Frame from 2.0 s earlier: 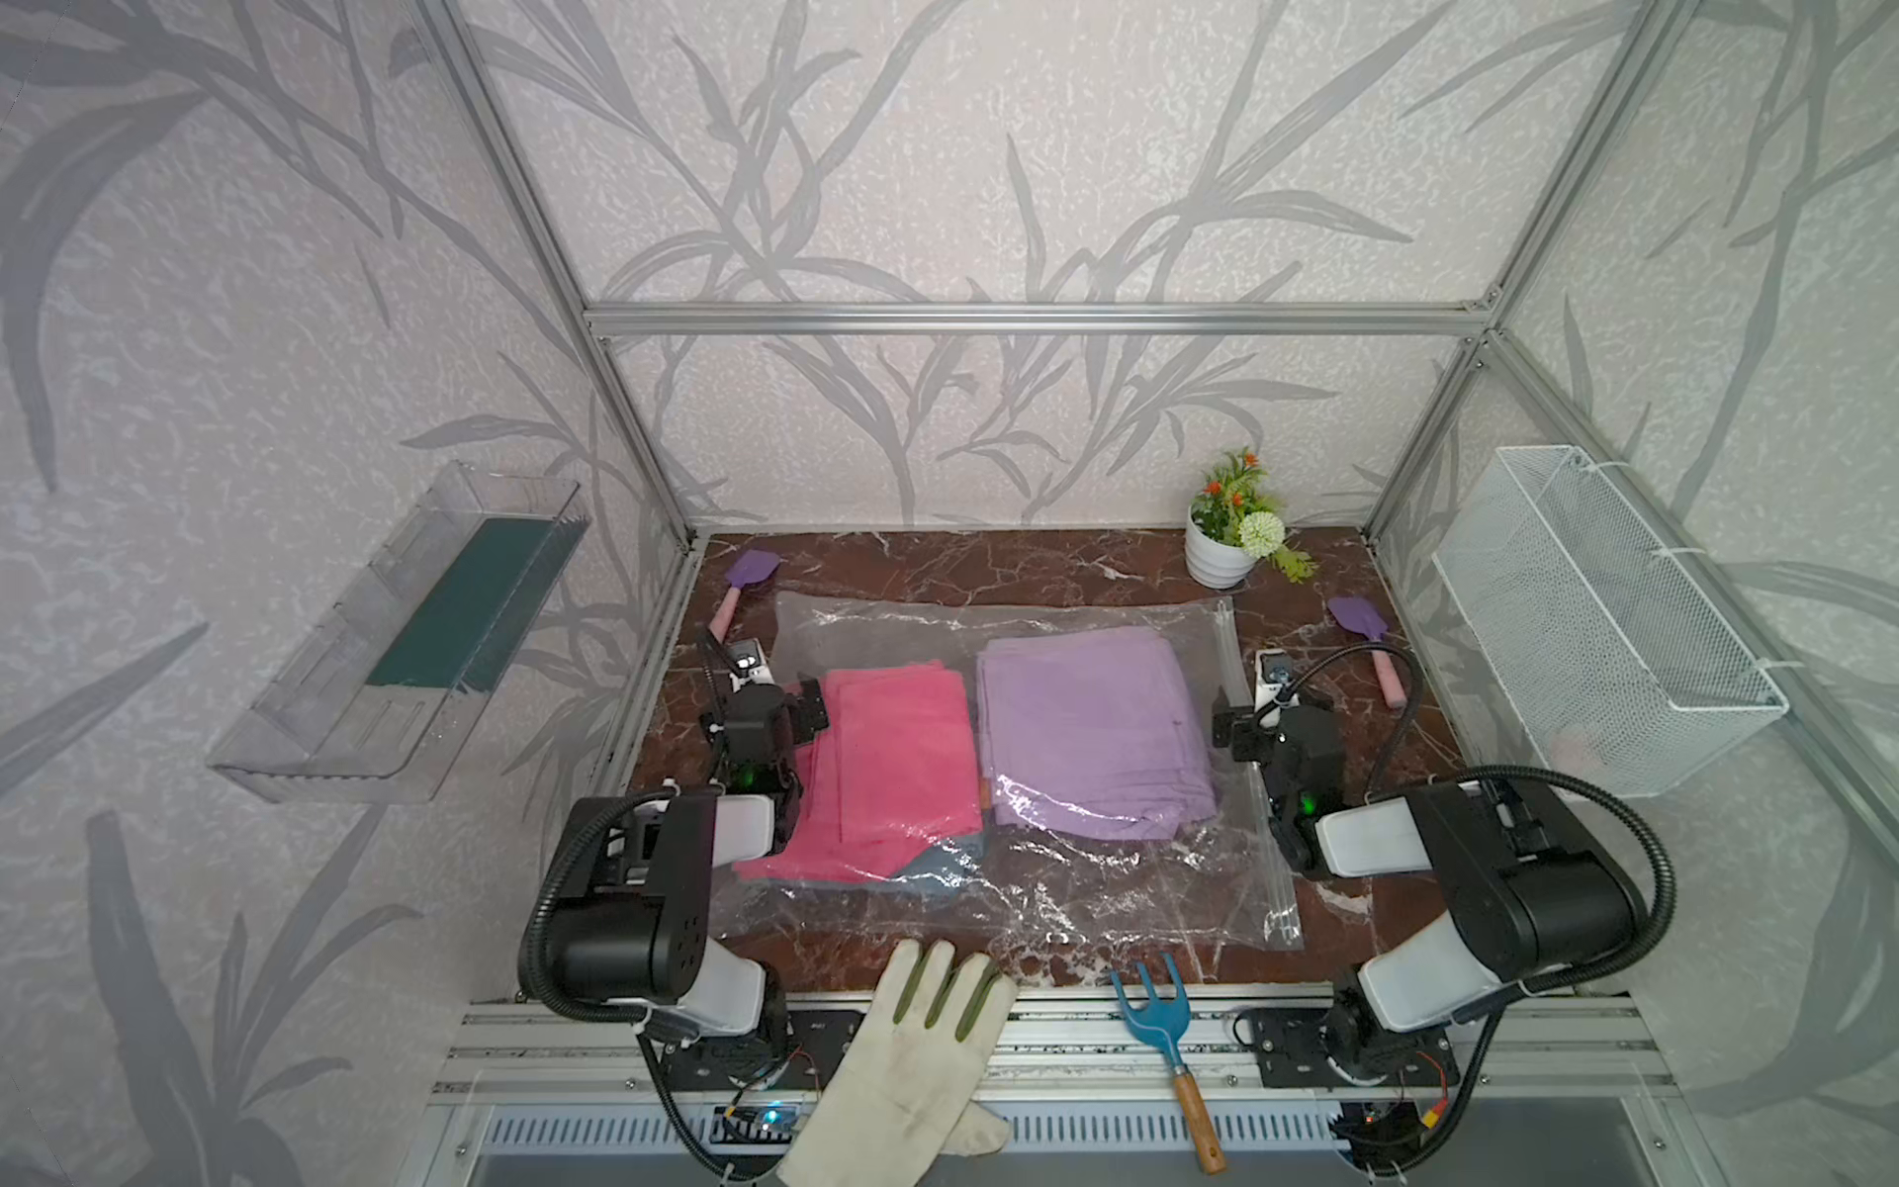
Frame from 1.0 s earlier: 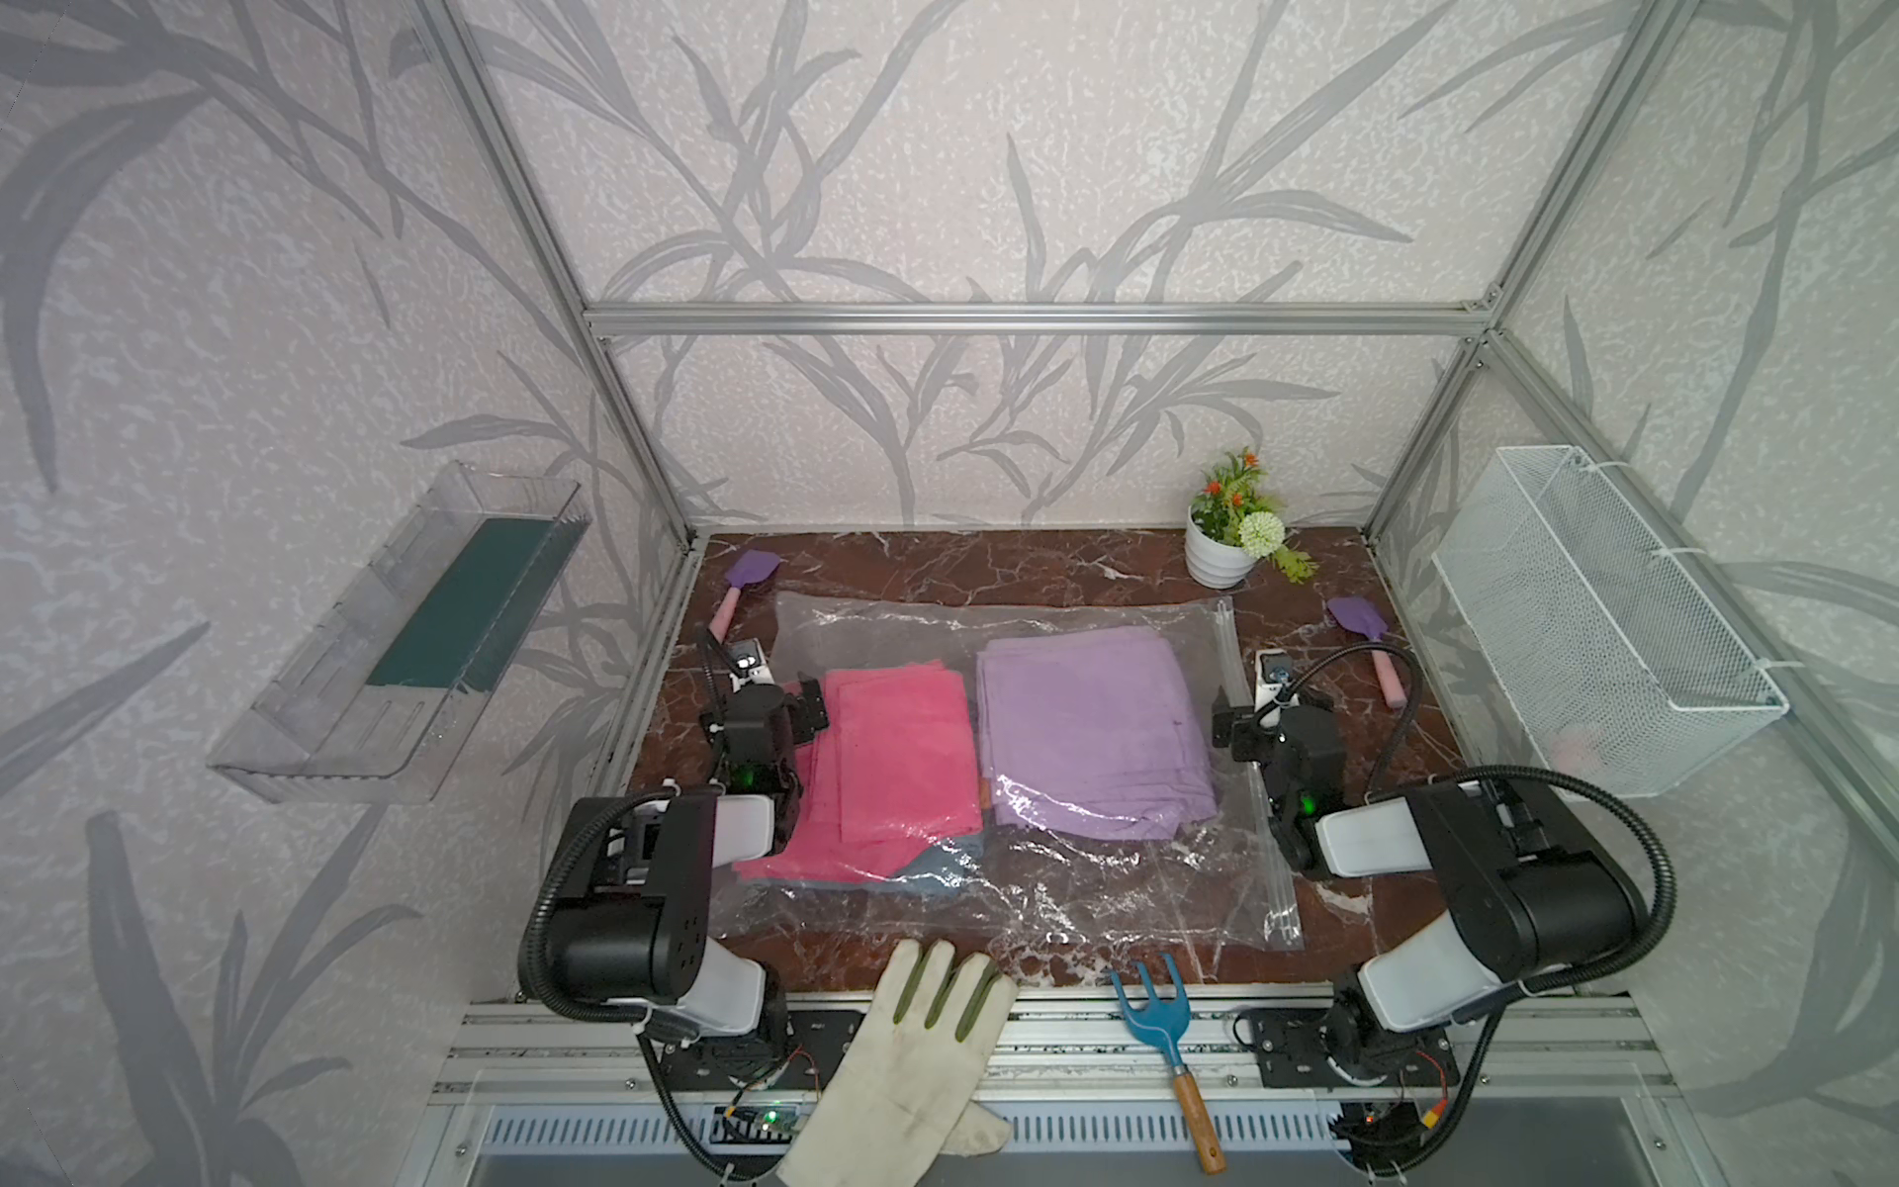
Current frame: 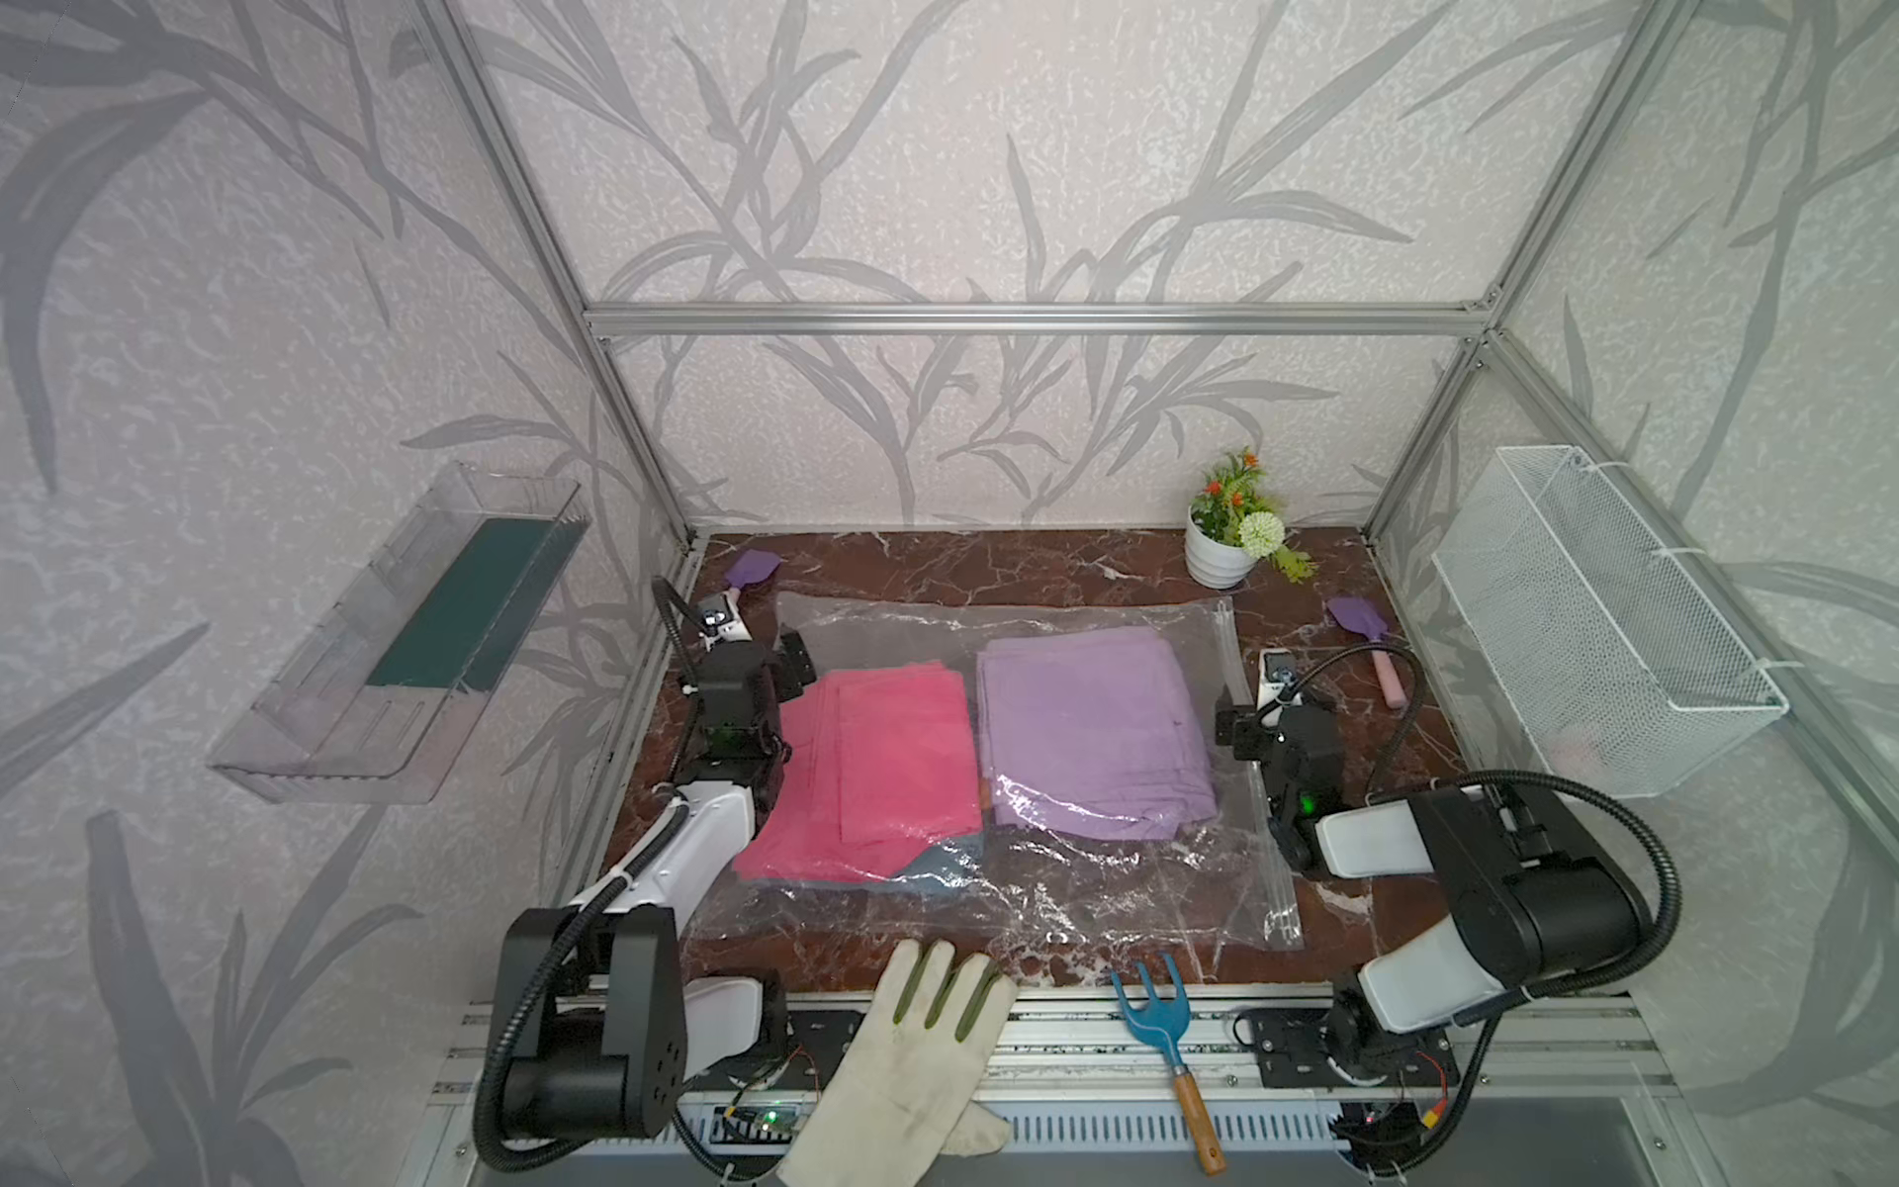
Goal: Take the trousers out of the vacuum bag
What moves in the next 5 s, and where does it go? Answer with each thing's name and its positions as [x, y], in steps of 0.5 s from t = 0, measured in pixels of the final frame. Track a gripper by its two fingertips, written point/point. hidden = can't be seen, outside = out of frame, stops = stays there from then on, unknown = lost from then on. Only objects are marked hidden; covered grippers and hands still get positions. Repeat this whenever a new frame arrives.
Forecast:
robot's left gripper: [713, 654]/[785, 629] [760, 656]/[829, 636] [835, 620]/[898, 611] [877, 616]/[936, 615] [895, 621]/[953, 621] [986, 619]/[1041, 629] [1131, 660]/[1181, 671] [1156, 685]/[1206, 699] [1152, 685]/[1202, 700] [1150, 689]/[1201, 702] [1184, 711]/[1237, 725]
robot's right gripper: [1227, 688]/[1301, 686] [1236, 646]/[1319, 646] [1297, 695]/[1344, 725] [1246, 732]/[1269, 764] [1238, 738]/[1249, 751] [1219, 734]/[1224, 735] [1217, 732]/[1223, 731] [1231, 745]/[1280, 756] [1225, 757]/[1253, 769] [1220, 760]/[1222, 761] [1213, 746]/[1215, 746]

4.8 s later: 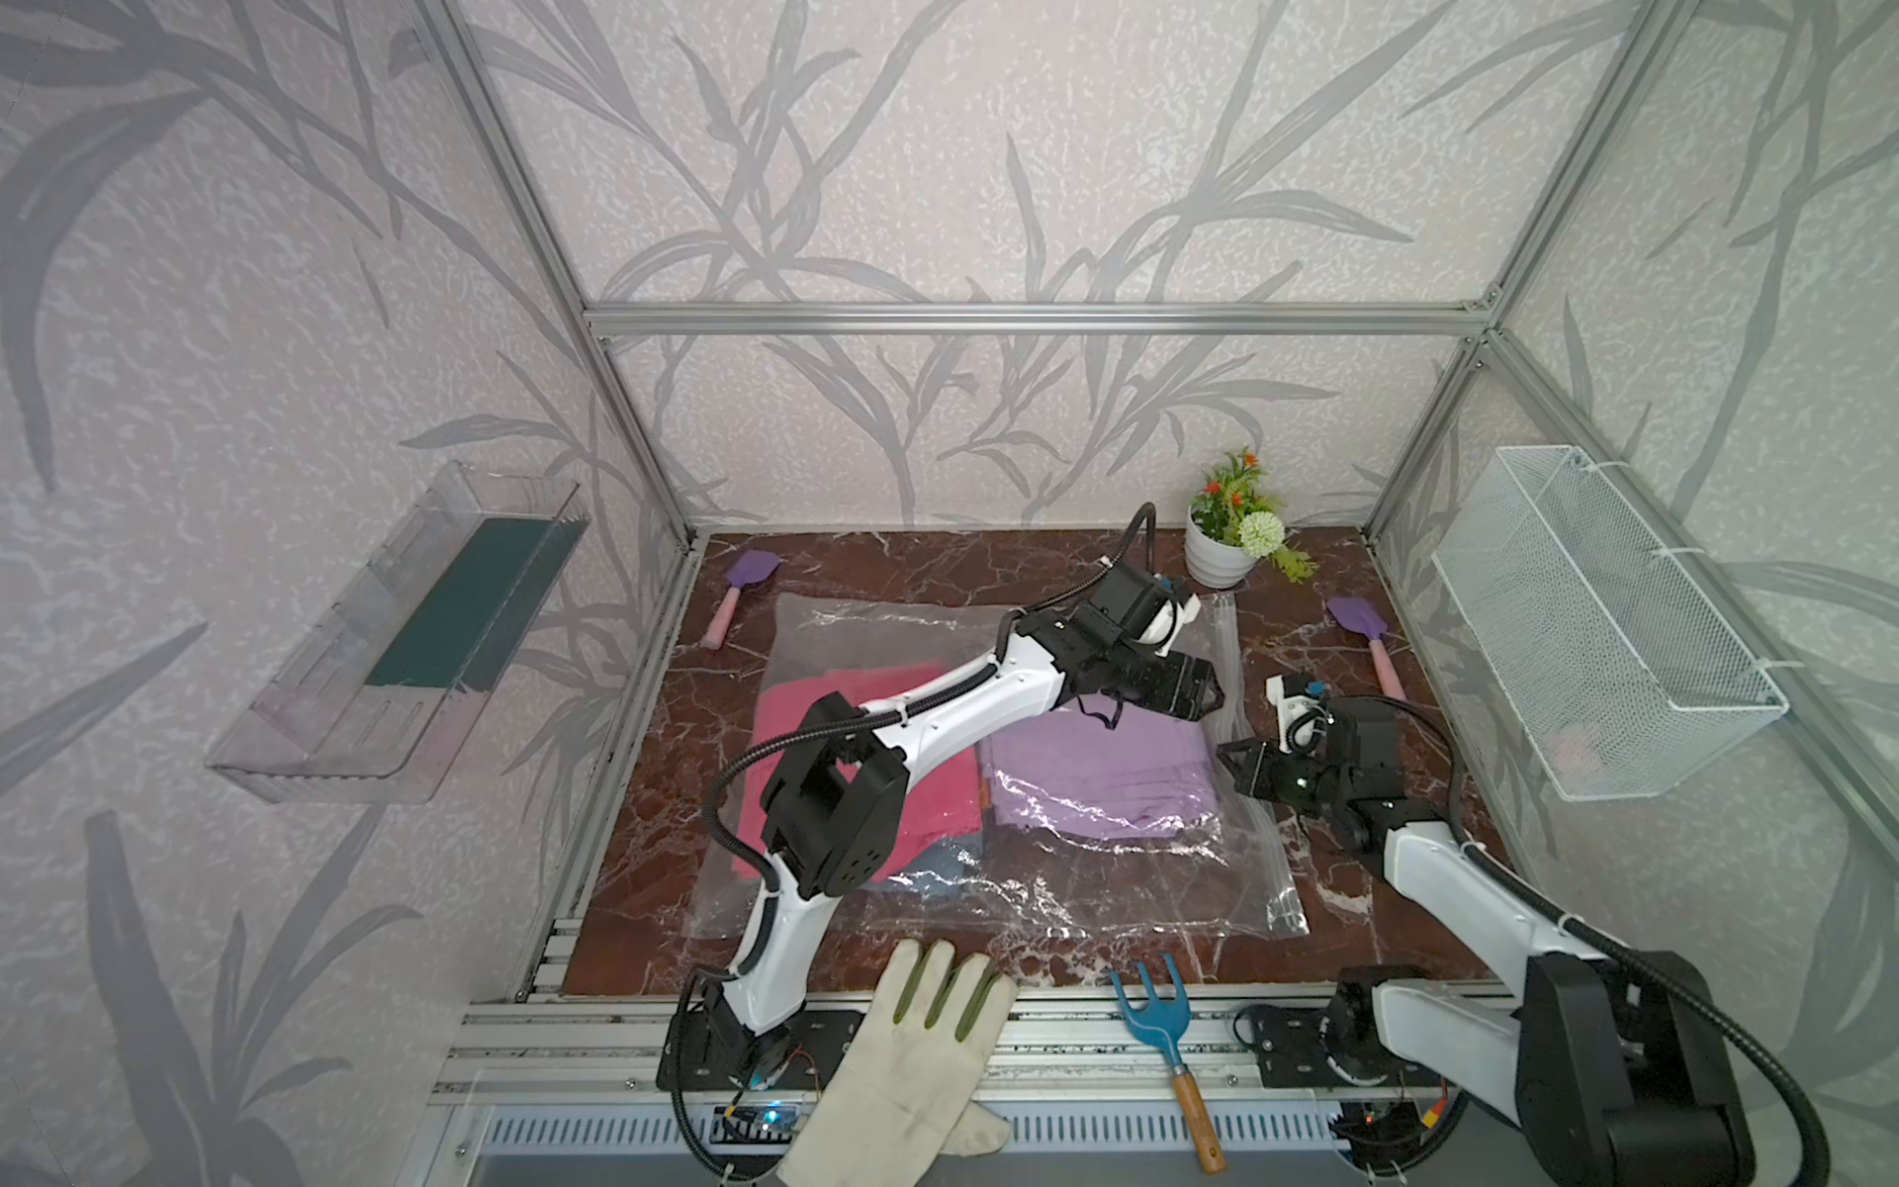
robot's left gripper: [1172, 690]/[1225, 704] [1196, 720]/[1249, 734] [1209, 723]/[1253, 739] [1211, 727]/[1249, 745] [1229, 748]/[1234, 750] [1224, 749]/[1226, 750] [1229, 738]/[1231, 739] [1239, 721]/[1241, 722] [1239, 738]/[1241, 739] stops
robot's right gripper: [1216, 751]/[1218, 751] [1210, 751]/[1212, 751] [1211, 755]/[1213, 755] [1211, 761]/[1213, 761] [1208, 765]/[1210, 765] [1216, 761]/[1236, 762] [1266, 775]/[1288, 785] [1232, 755]/[1256, 772] [1206, 740]/[1225, 759] [1174, 731]/[1188, 745] [1167, 721]/[1179, 732]

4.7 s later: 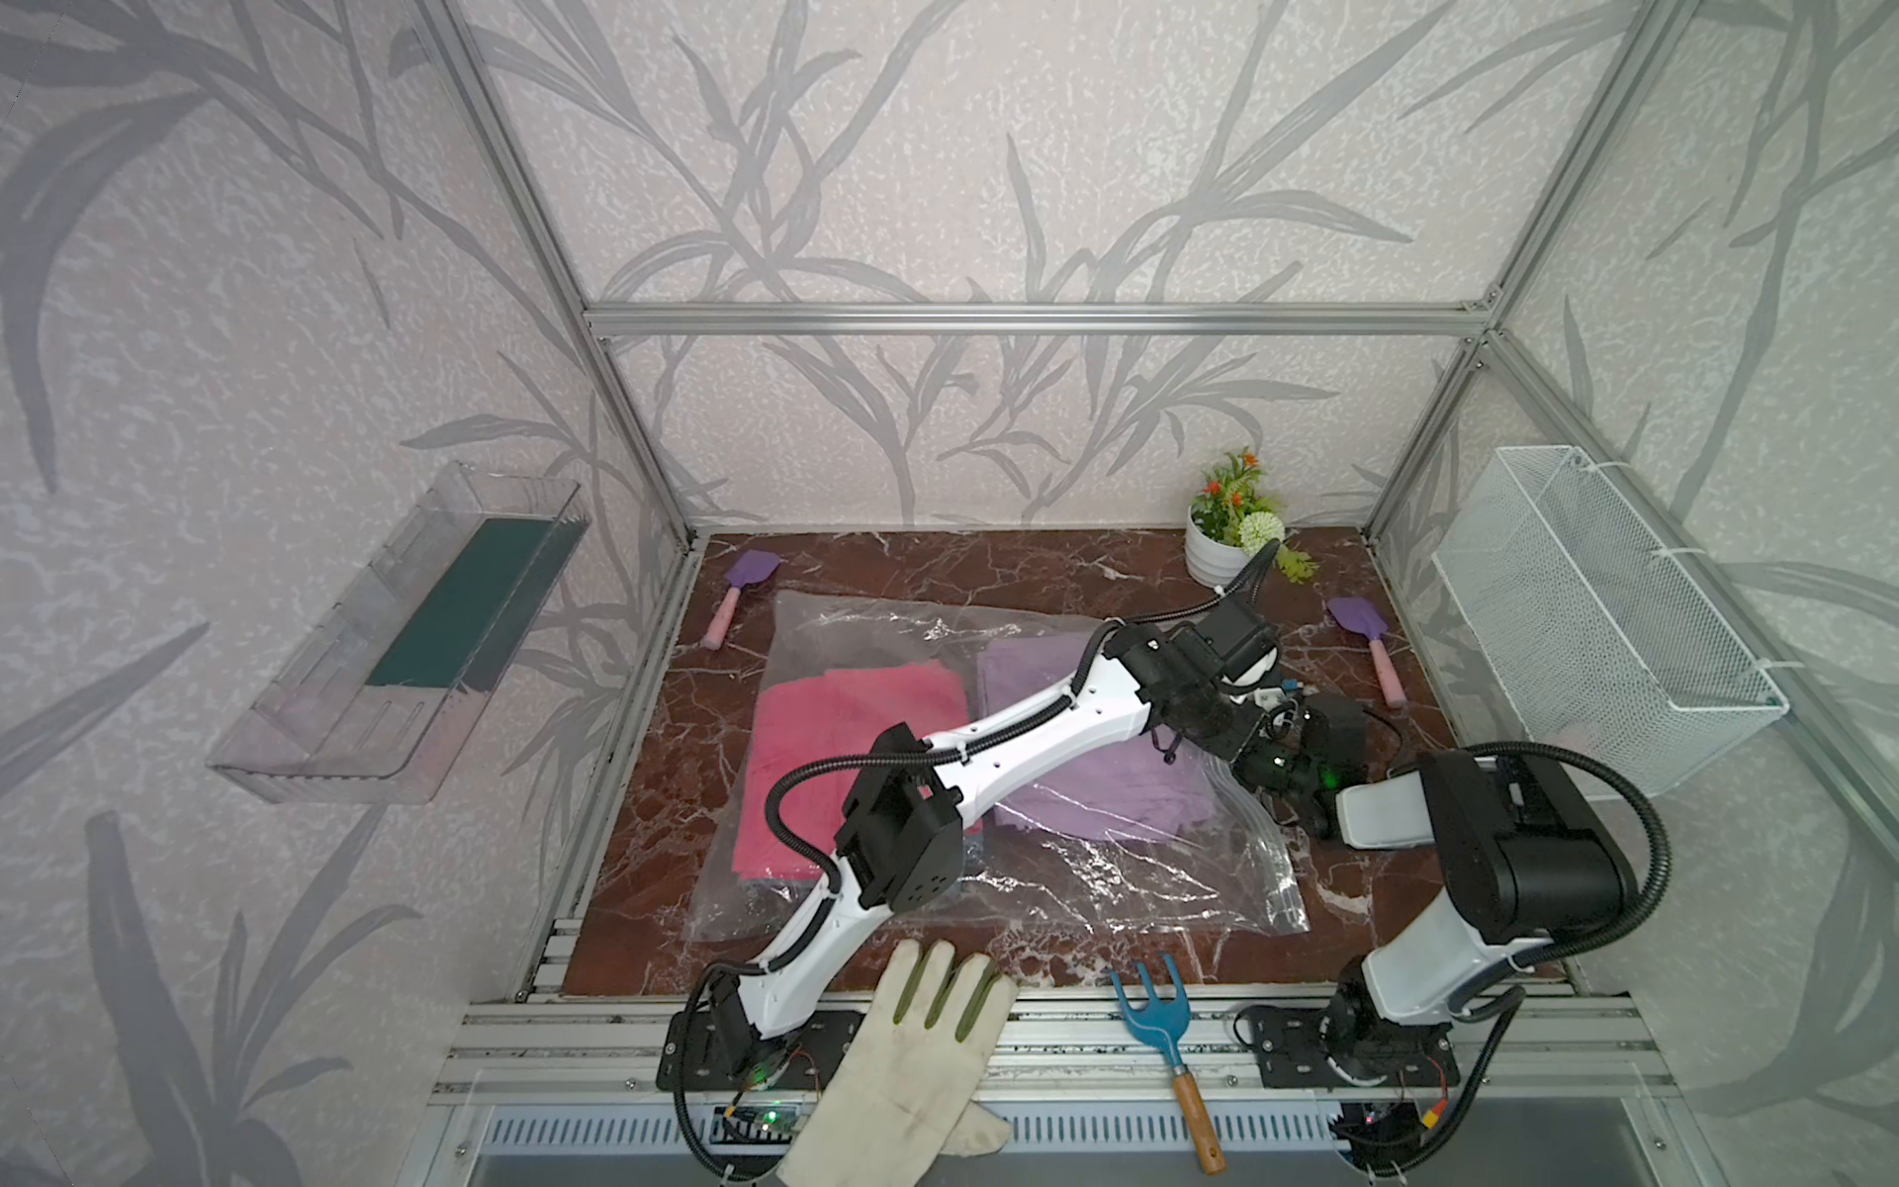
lilac folded trousers: [1092, 733] [1092, 733] [1092, 733] [1100, 740] [1122, 756] [1150, 764] [1184, 768] [1219, 771] [1261, 766] [1336, 742] [1373, 731]
robot's left gripper: [1240, 738]/[1242, 739] [1242, 734]/[1244, 735] [1241, 736]/[1242, 737] [1245, 735]/[1247, 737] [1268, 743]/[1270, 744] [1291, 747]/[1294, 748] [1210, 728]/[1212, 729] [1210, 736]/[1212, 737] [1200, 739]/[1202, 739] [1193, 730]/[1194, 731] [1168, 719]/[1170, 720]
robot's right gripper: [1171, 725]/[1183, 738] [1170, 722]/[1185, 733] [1158, 731]/[1166, 737] [1171, 733]/[1174, 735] [1201, 746]/[1204, 748] [1233, 756]/[1237, 758] [1265, 761]/[1269, 763] [1306, 766]/[1310, 769] [1344, 765]/[1348, 768] [1394, 726]/[1400, 729] [1420, 702]/[1426, 706]

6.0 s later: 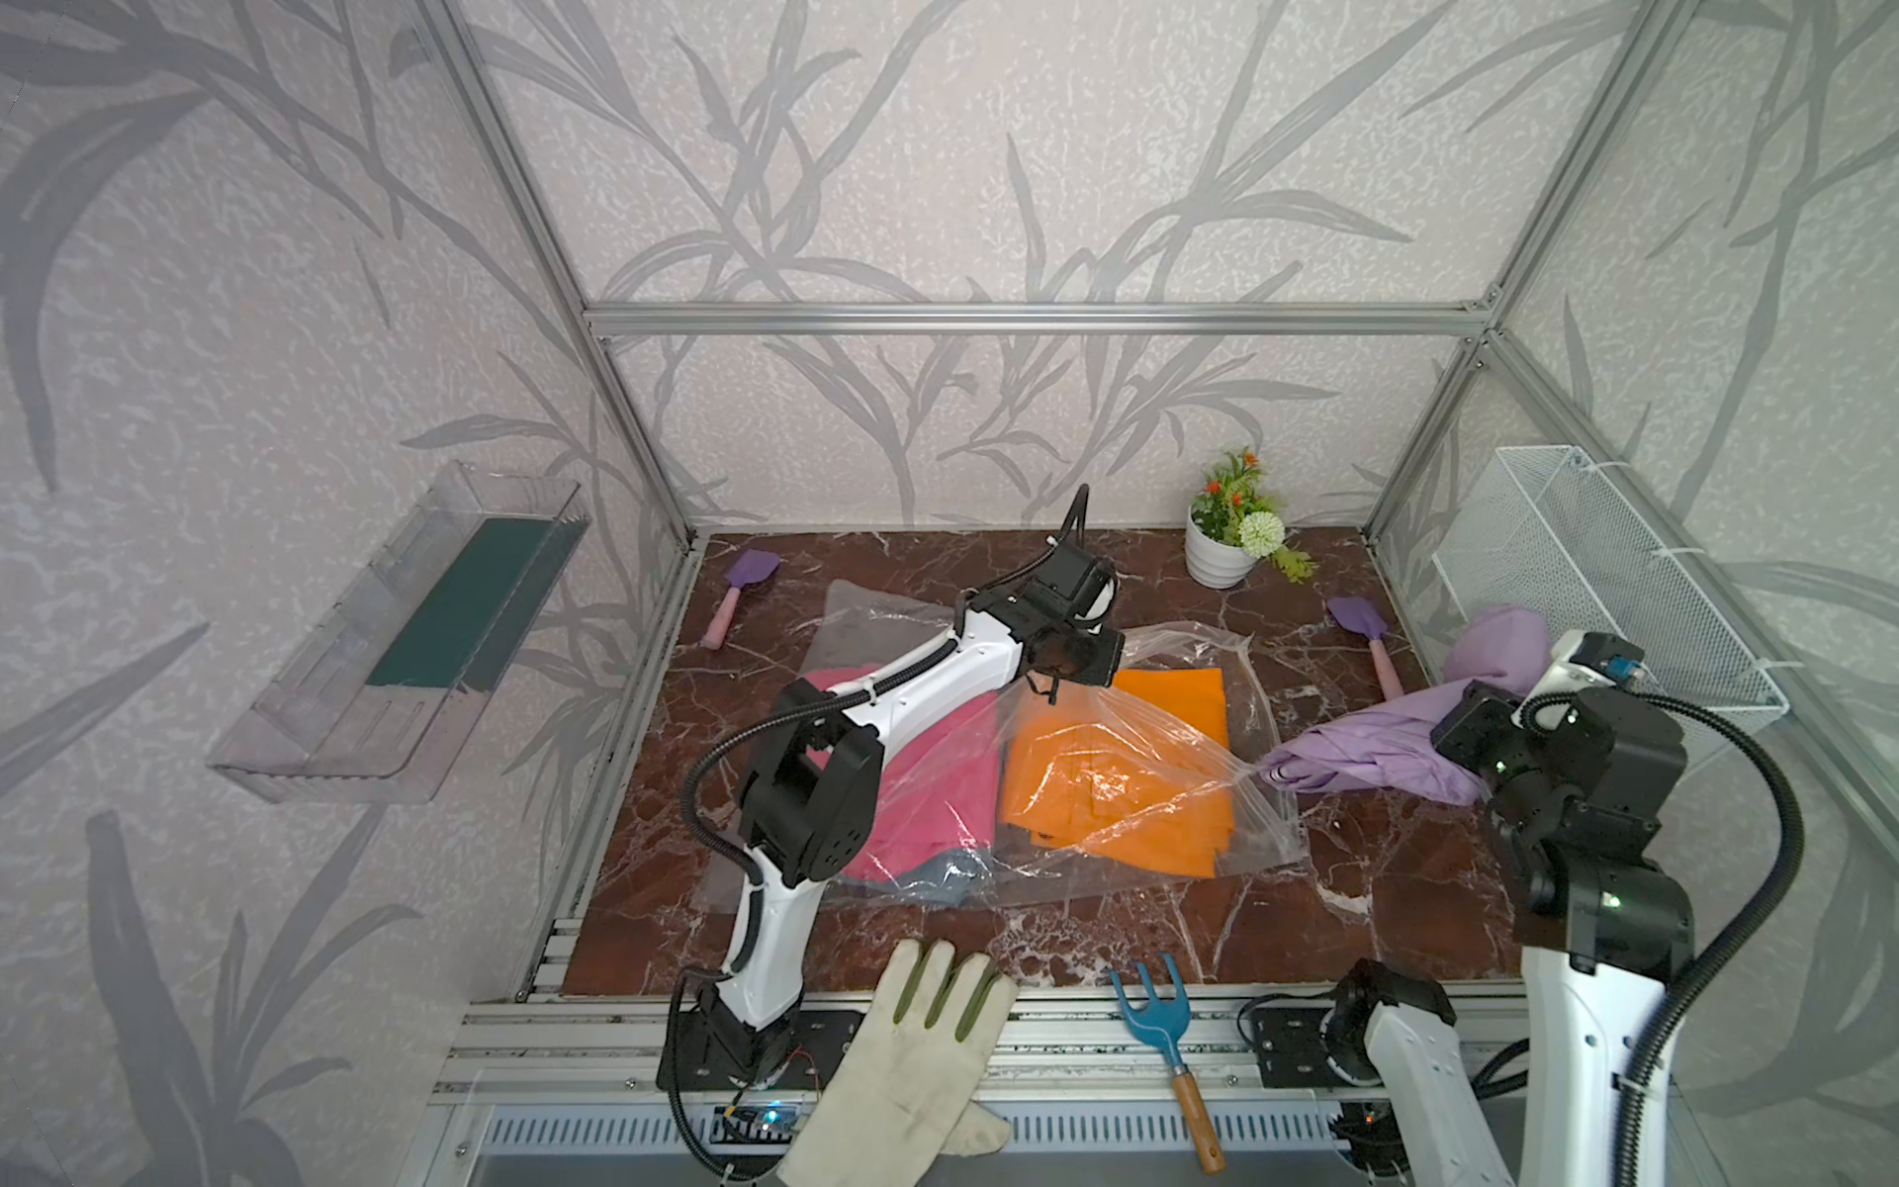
lilac folded trousers: [1424, 718] [1420, 711] [1416, 703] [1409, 694] [1359, 647] [1326, 620] [1314, 652] [1317, 713] [1326, 742] stops
robot's left gripper: [1104, 662]/[1106, 662] [1072, 642]/[1074, 643] [1039, 630]/[1041, 631] [1025, 641]/[1027, 642] stops
robot's right gripper: [1472, 686]/[1480, 691] [1465, 696]/[1472, 700] [1465, 687]/[1471, 691] [1469, 651]/[1476, 655] [1406, 611]/[1413, 614] [1369, 574]/[1376, 577] [1329, 613]/[1335, 616] [1335, 690]/[1343, 694] [1306, 748]/[1349, 778] [1252, 722]/[1301, 739] [1134, 738]/[1183, 732]

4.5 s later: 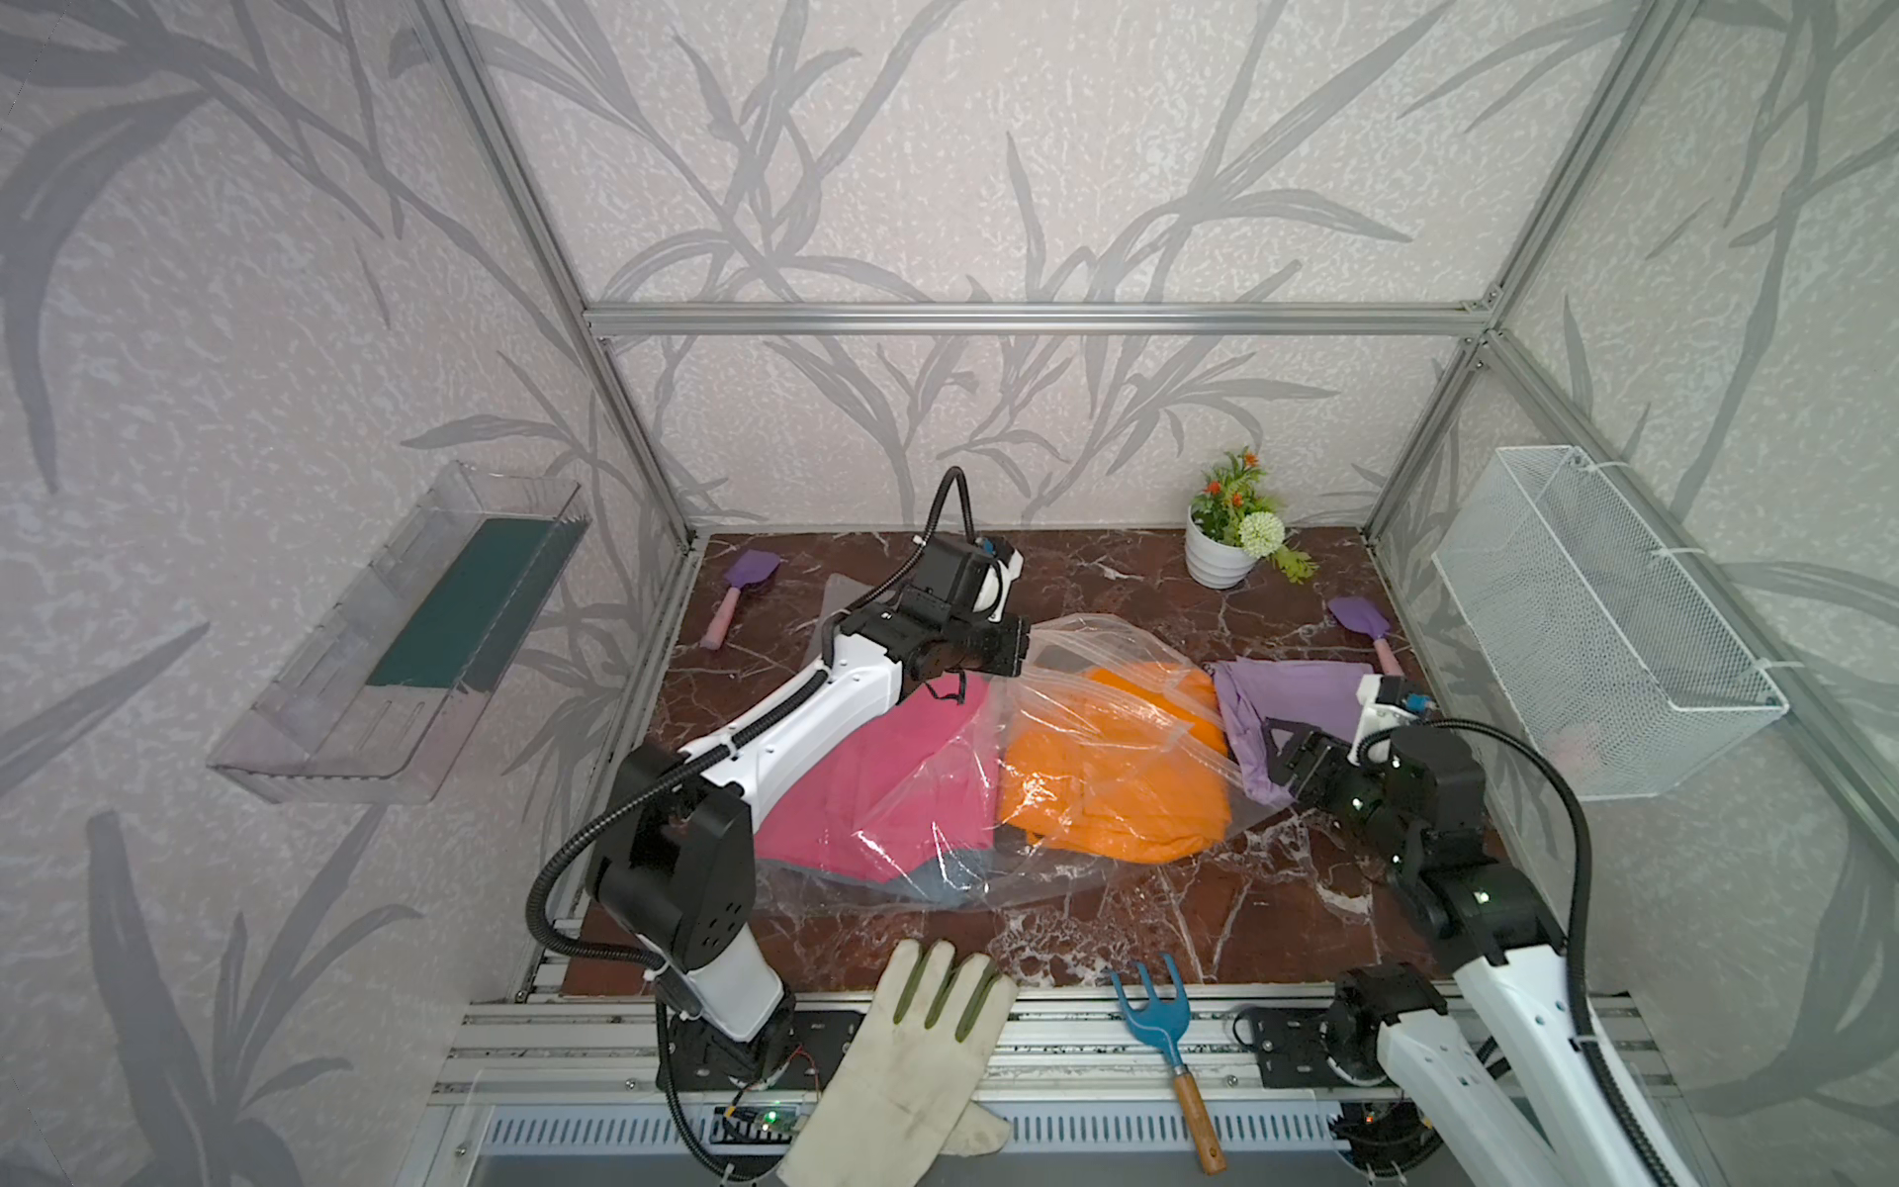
robot's left gripper: [1023, 641]/[1025, 641] [1023, 642]/[1025, 642] [1023, 642]/[1025, 642] [1020, 637]/[1022, 637] [1015, 632]/[1016, 632] [1016, 632]/[1018, 633] [1041, 639]/[1043, 639] [1086, 673]/[1088, 674] [1100, 683]/[1102, 683] stops
robot's right gripper: [1262, 725]/[1311, 746] [1136, 738]/[1187, 733] [1144, 727]/[1146, 727] [1087, 719]/[1089, 718] [1016, 697]/[1018, 696] [1058, 702]/[1070, 696] [1193, 708]/[1235, 708] [1195, 732]/[1238, 737] [1188, 749]/[1233, 760] [1171, 742]/[1210, 756] [1160, 726]/[1190, 738]

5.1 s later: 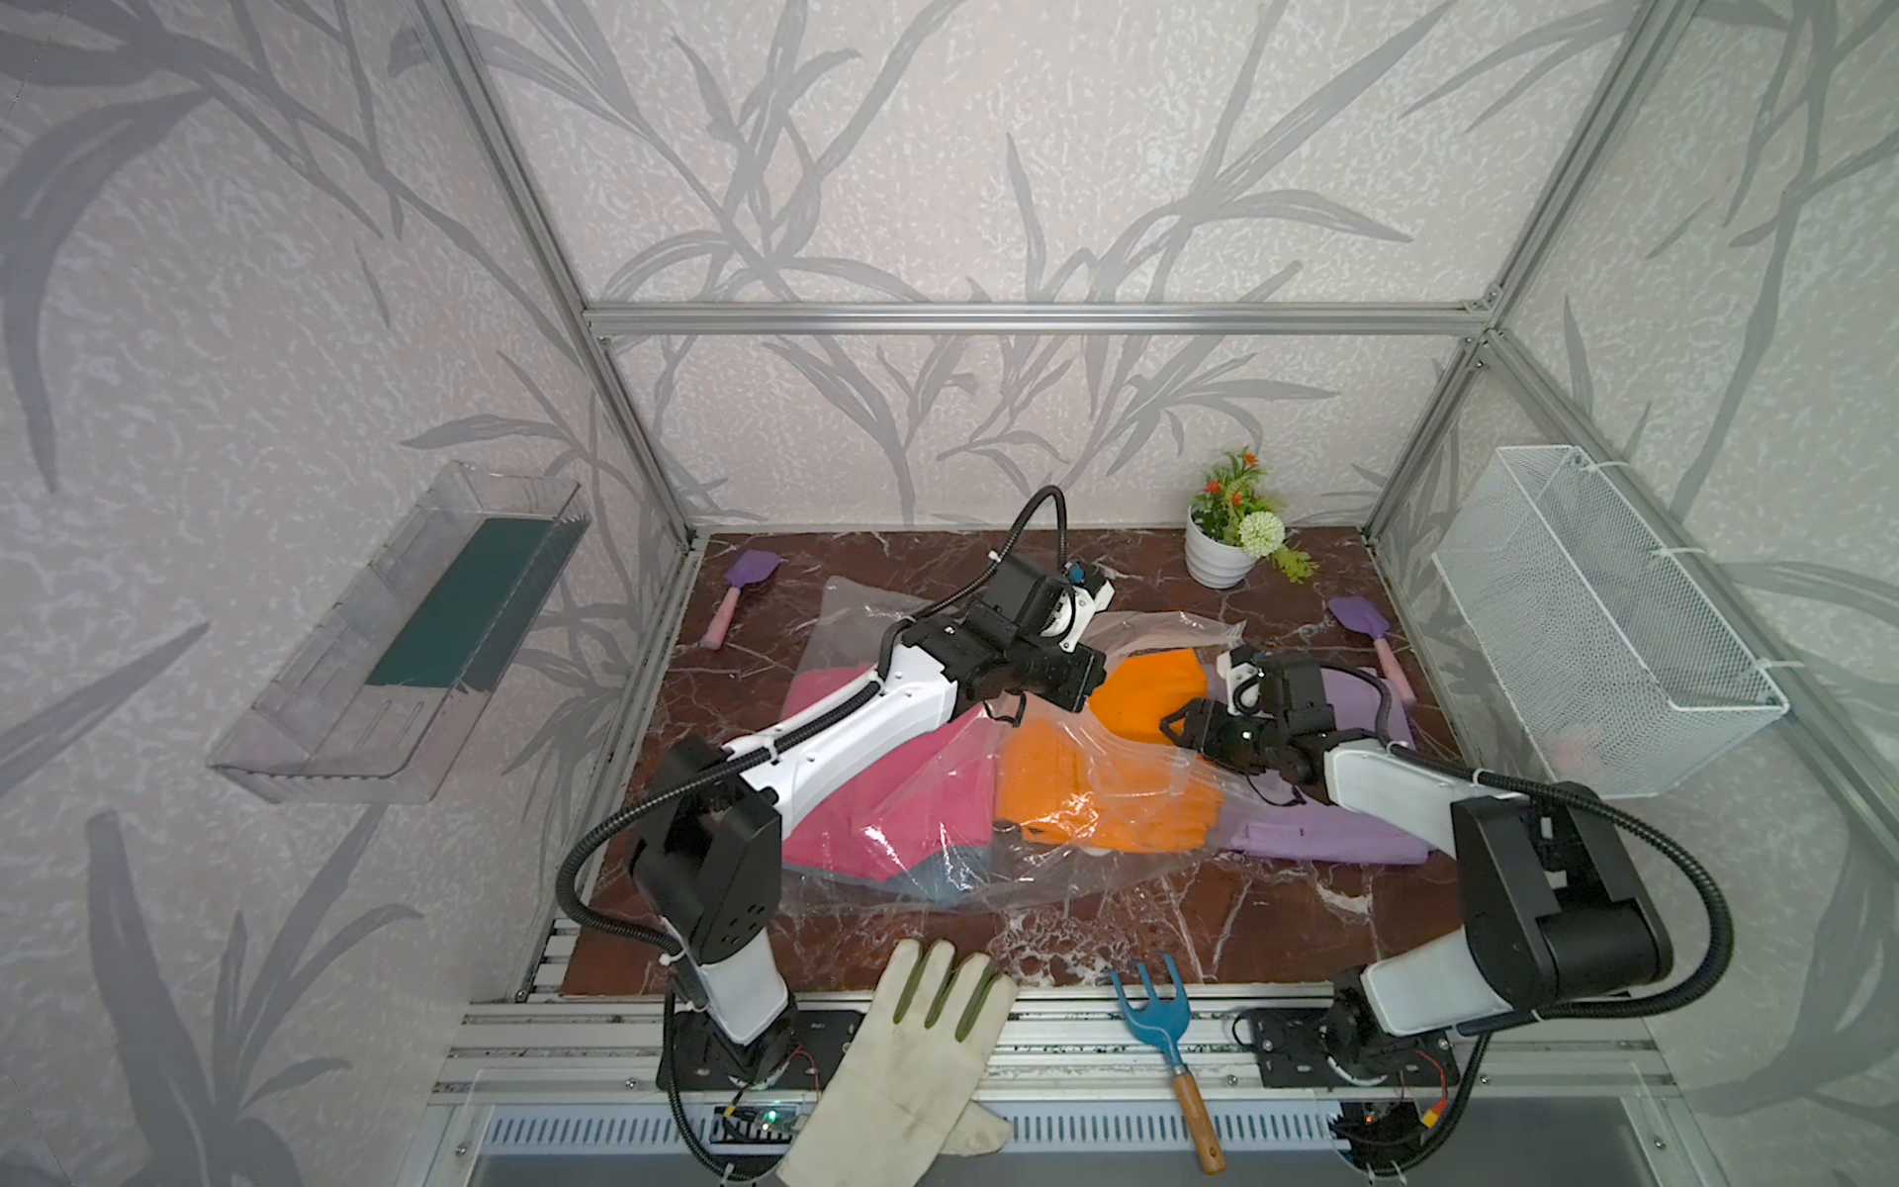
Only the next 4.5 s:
orange folded trousers: [1110, 754] [1111, 753] [1125, 749] [1163, 738] [1178, 721] [1204, 709] [1247, 705] [1294, 698] [1343, 694] [1384, 678]
robot's right gripper: [1159, 725]/[1189, 737] [1157, 735]/[1176, 744] [1177, 717]/[1186, 720] [1208, 706]/[1218, 708] [1206, 682]/[1217, 683] [1224, 670]/[1235, 672] [1276, 675]/[1287, 677] [1316, 672]/[1328, 674] [1375, 667]/[1390, 669] [1407, 649]/[1422, 652]

